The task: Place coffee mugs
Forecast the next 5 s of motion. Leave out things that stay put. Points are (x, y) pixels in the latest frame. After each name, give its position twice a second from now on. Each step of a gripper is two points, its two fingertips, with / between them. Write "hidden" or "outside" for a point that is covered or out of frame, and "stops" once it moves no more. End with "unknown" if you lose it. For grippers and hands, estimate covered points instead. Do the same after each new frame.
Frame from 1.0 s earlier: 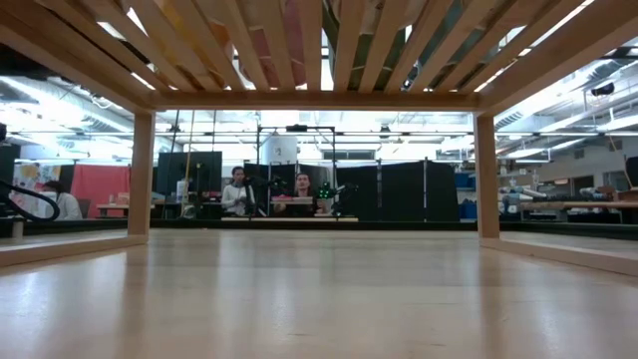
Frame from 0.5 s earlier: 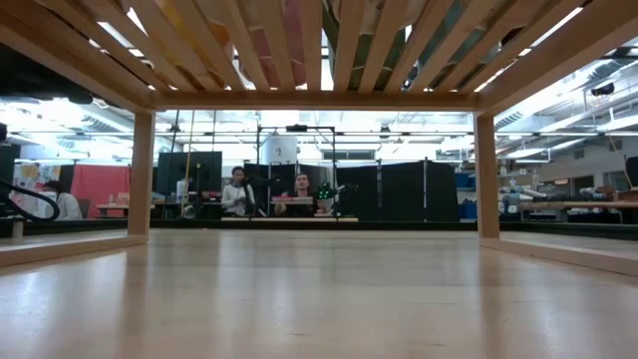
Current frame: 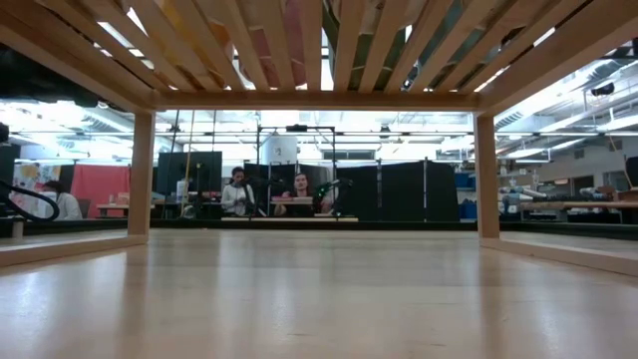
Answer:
right gripper: (488, 58)/(500, 30) (490, 61)/(500, 33) (486, 71)/(494, 43) (479, 82)/(484, 54) (473, 97)/(468, 71) stops

